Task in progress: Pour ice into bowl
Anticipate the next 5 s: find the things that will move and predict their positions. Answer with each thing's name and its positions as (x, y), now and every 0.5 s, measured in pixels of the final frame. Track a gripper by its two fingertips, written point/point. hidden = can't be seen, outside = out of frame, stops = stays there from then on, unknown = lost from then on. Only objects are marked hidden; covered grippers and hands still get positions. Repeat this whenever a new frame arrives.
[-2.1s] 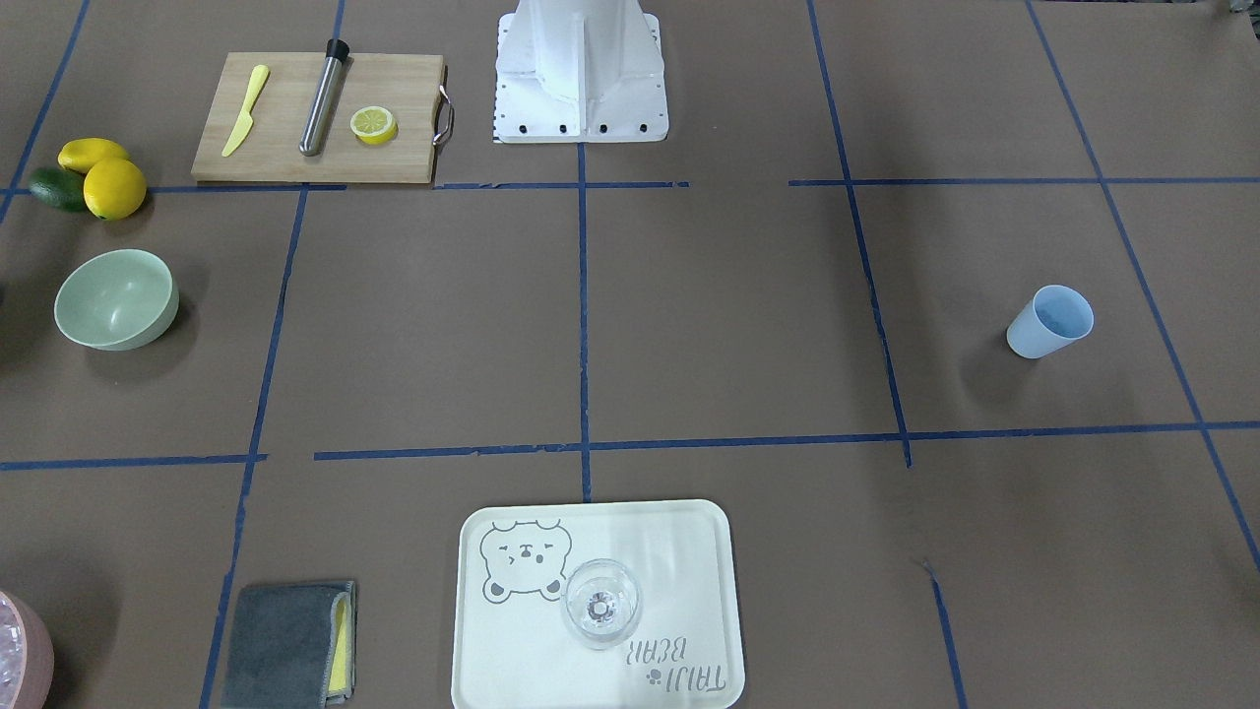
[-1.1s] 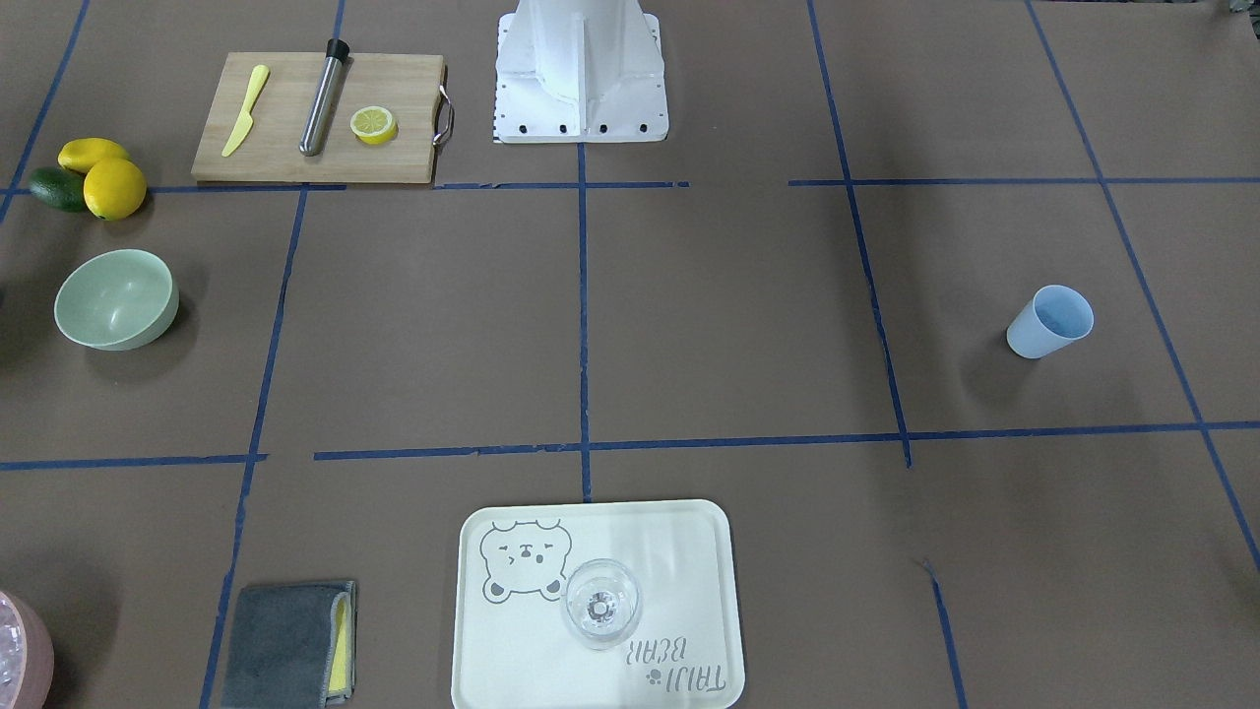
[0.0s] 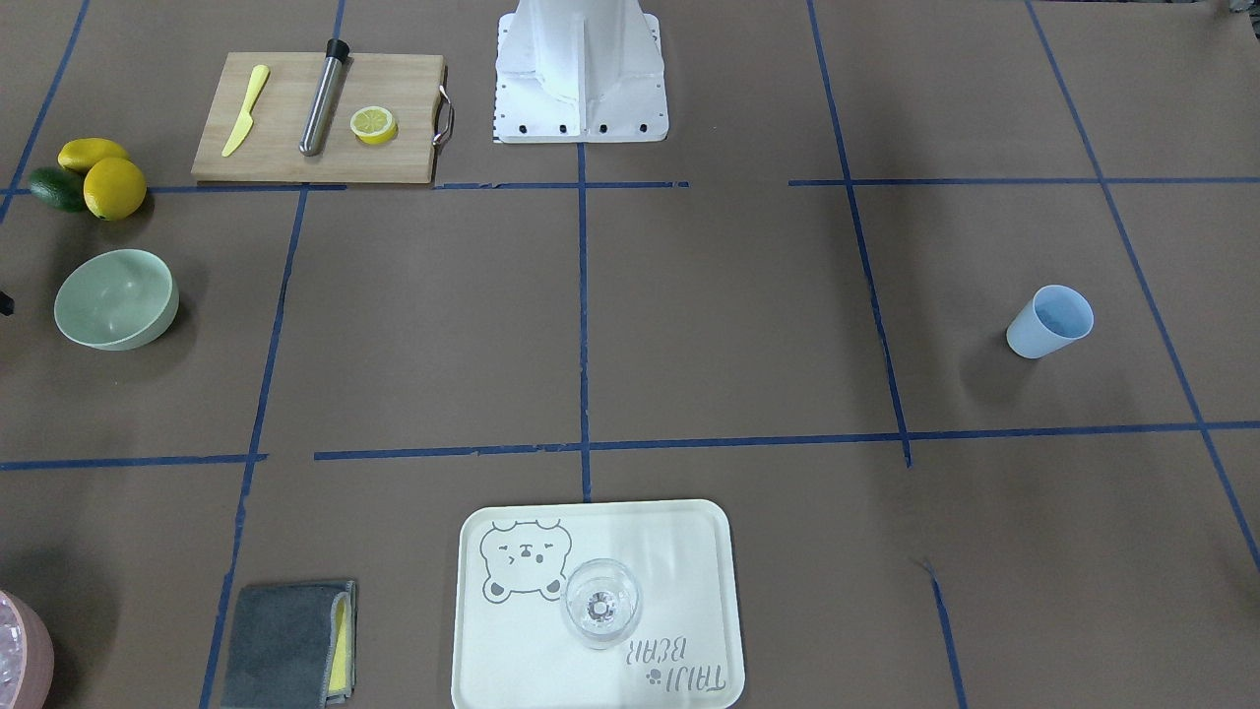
green bowl: (116, 299) (116, 299) (172, 299) (263, 299) (353, 299) (521, 291) (701, 282) (729, 283) (744, 284) stops
robot's right gripper: (4, 310)/outside (100, 326)/(26, 355) (111, 320)/(57, 342) (112, 334)/(108, 335) (288, 336)/(285, 337) (516, 305)/(513, 307) (658, 296)/(655, 296) (702, 297)/(697, 298) (711, 306)/(671, 310) (526, 329)/(445, 348) (175, 370)/(77, 408)

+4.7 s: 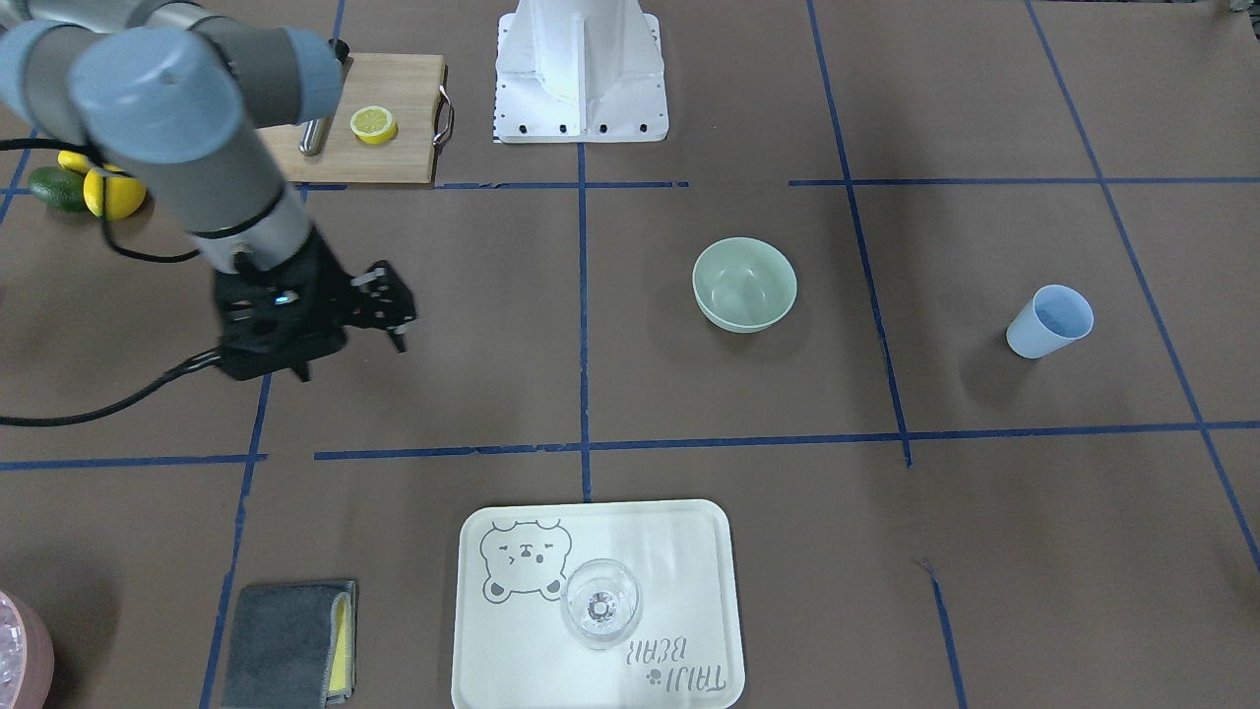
robot's left gripper: outside outside outside outside/(1249, 273) (1192, 276)/(1113, 260) (1121, 262)/(1054, 258) (1085, 282)/(1021, 282) (1067, 314)/(1005, 314) (1065, 329)/(1005, 327) (1076, 336)/(1018, 335) (1076, 343)/(1019, 341)
robot's right gripper: (402, 346)/(316, 373) (30, 367)/outside outside outside outside outside outside outside outside outside outside

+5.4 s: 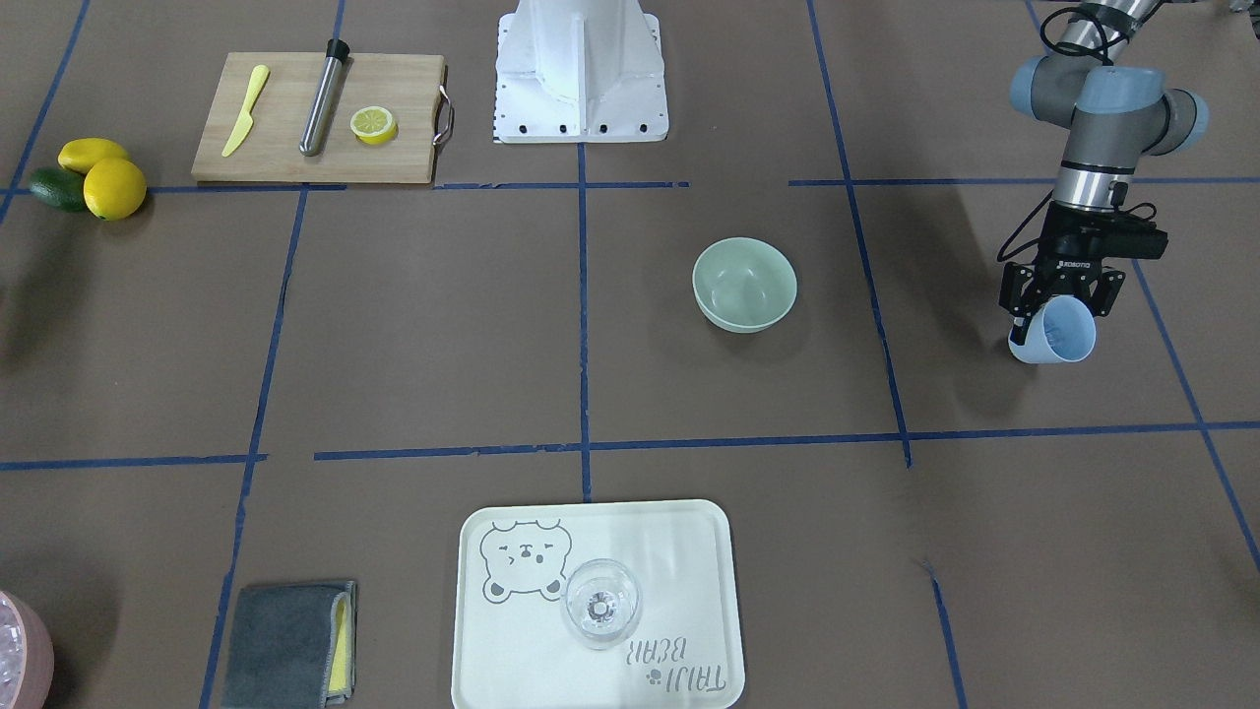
light blue cup: (1053, 331) (1059, 328) (1057, 328) (1038, 332) (1000, 328) (933, 312) (865, 297) (836, 292) (809, 288) stops
ice cubes: hidden hidden (1058, 331) (1038, 331) (1026, 331) hidden hidden hidden hidden hidden hidden
robot's left gripper: (1066, 346)/(1019, 344) (1087, 349)/(1034, 343) (1067, 355)/(1007, 340) (1058, 364)/(995, 348) (1035, 360)/(973, 351) (962, 346)/(908, 342) (895, 314)/(855, 321) (831, 303)/(813, 315) (818, 298)/(817, 311) (812, 292)/(820, 306) (811, 289)/(820, 303)

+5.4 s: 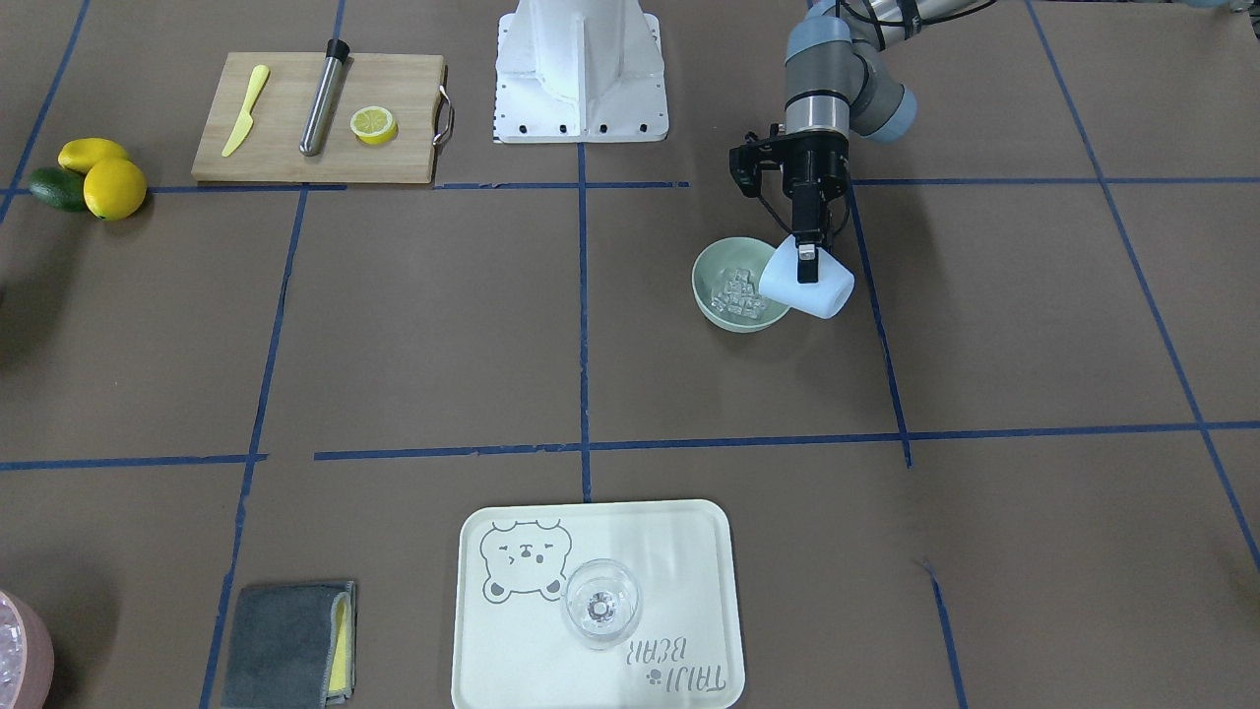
light blue cup: (805, 280) (807, 258) (810, 235) (815, 220) (831, 227) (848, 235) (916, 247) (1024, 267) (1060, 283) (1059, 293) (1047, 302)
robot's left gripper: (810, 288)/(819, 303) (812, 275)/(815, 293) (838, 255)/(800, 271) (833, 236)/(773, 226) (823, 235)/(767, 217) (843, 256)/(790, 239) (926, 276)/(879, 260) (1042, 288)/(997, 281) (1083, 301)/(1037, 300) (1073, 310)/(1027, 309) (1064, 318)/(1015, 317)

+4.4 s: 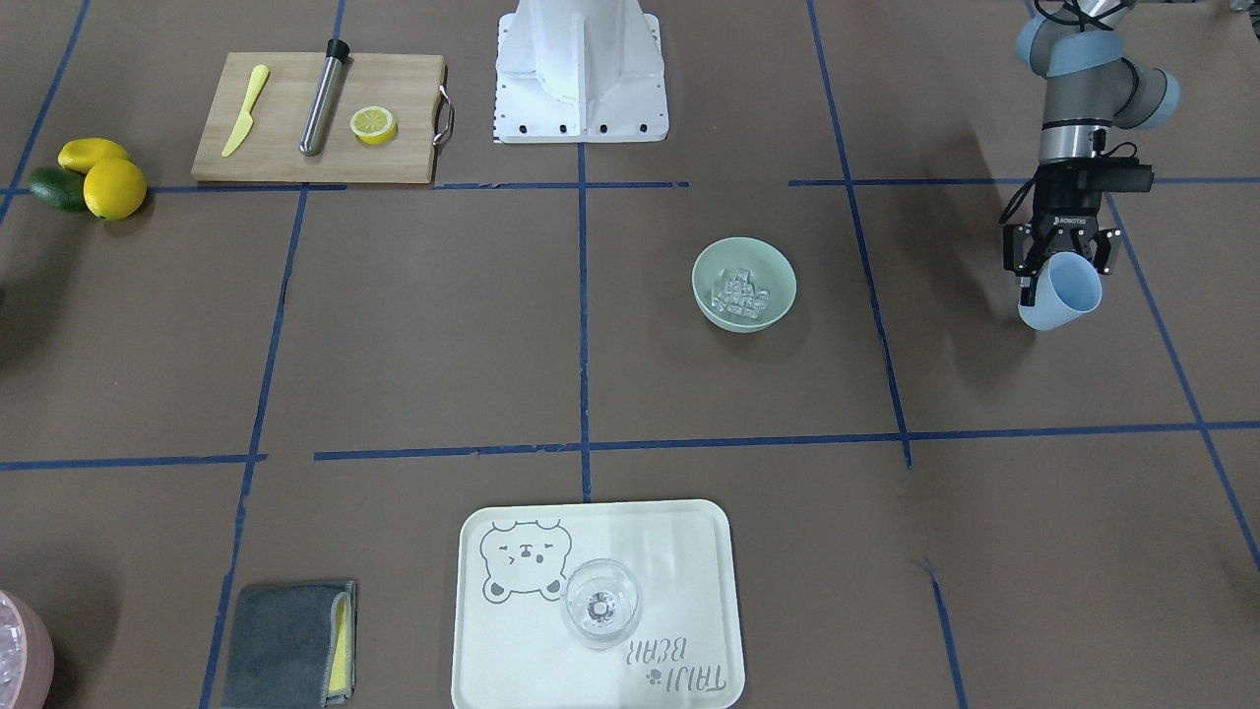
light blue cup: (1061, 291) (1049, 300) (1047, 305) stops
robot's left gripper: (1076, 308)/(1030, 307) (1062, 319)/(1017, 317) (1078, 311)/(1013, 309) (1139, 317)/(1065, 313) (1222, 314)/(1135, 303) outside outside outside outside outside outside
robot's right gripper: outside outside outside outside outside outside outside outside (98, 219)/(11, 265) (402, 200)/(329, 242) (648, 227)/(576, 253)

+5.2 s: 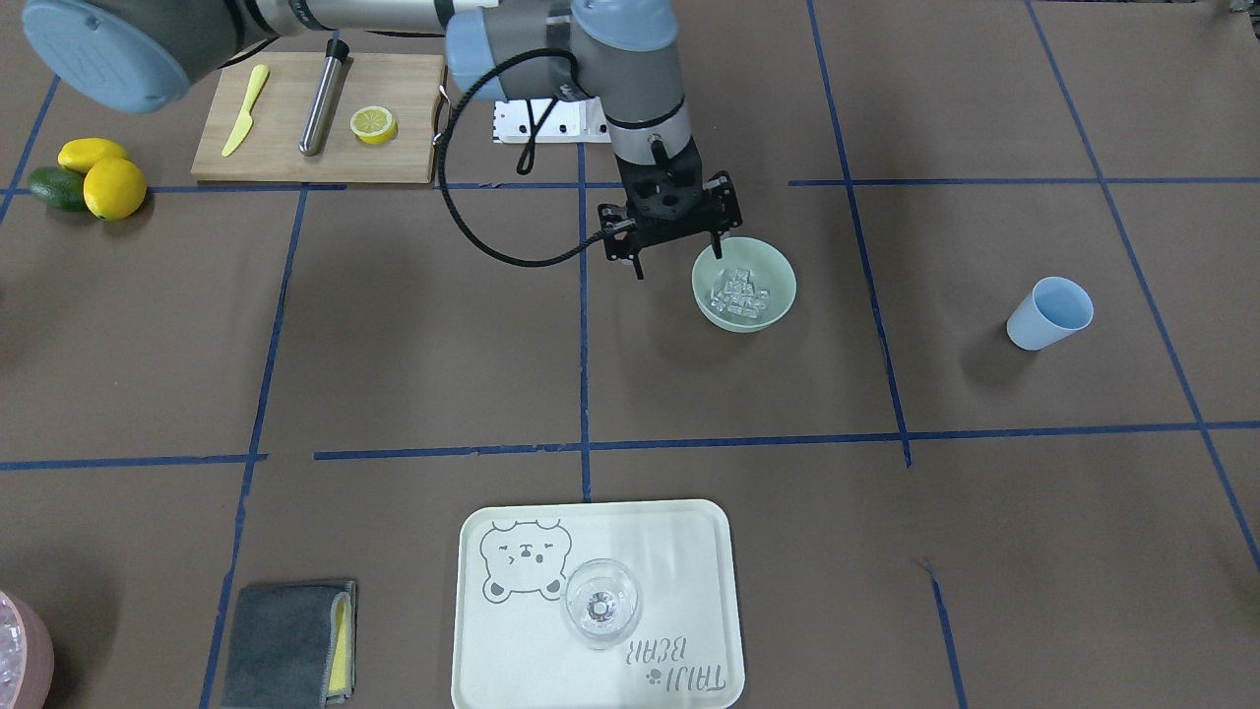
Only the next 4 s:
green bowl: (744, 284) (744, 284) (744, 283) (749, 281) (710, 274) (652, 266) (471, 285) (310, 295) (181, 295)
ice cubes: (738, 295) (738, 295) (739, 295) (743, 292) (707, 286) (653, 278) (481, 296) (326, 304) (201, 302)
robot's right gripper: (714, 256)/(643, 276) (734, 280)/(668, 290) (721, 289)/(669, 296) (698, 294)/(695, 295) (707, 285)/(705, 286) (631, 281)/(628, 281) (426, 309)/(422, 310) (199, 321)/(196, 322) (107, 317)/(104, 319)

